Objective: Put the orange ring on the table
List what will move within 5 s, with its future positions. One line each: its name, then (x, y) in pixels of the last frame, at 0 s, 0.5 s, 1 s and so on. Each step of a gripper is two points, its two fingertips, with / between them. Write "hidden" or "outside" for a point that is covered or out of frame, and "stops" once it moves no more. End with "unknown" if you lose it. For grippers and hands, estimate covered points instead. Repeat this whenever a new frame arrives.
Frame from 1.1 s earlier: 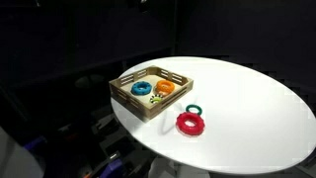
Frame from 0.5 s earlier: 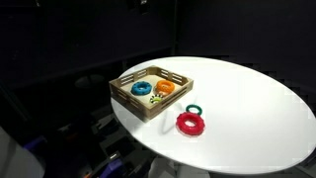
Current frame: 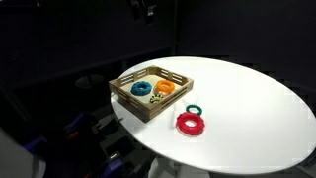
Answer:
orange ring: (165, 87) (165, 87) (165, 87) (165, 87) (165, 87) (165, 87) (165, 87) (166, 86) (167, 83) (168, 80) (172, 78)
gripper: (149, 24)/(138, 21) (160, 44)/(147, 39) (161, 52)/(149, 47) (160, 56)/(148, 50) (162, 68)/(150, 61) (163, 77)/(153, 71) (166, 81)/(155, 74) (165, 84)/(156, 78) (164, 84)/(159, 81) (164, 82)/(162, 81) (168, 74)/(166, 73)

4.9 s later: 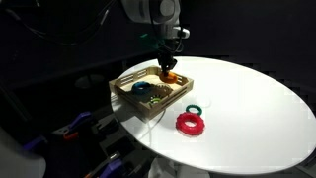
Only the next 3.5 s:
orange ring: (168, 78) (182, 78) (193, 88) (198, 104) (198, 111) stops
gripper: (166, 77)/(164, 76) (179, 73)/(177, 72) (192, 86)/(190, 85) (196, 102)/(195, 100) (196, 109)/(193, 105) (197, 106)/(189, 97) (186, 91)/(176, 84) (173, 70)/(159, 64)

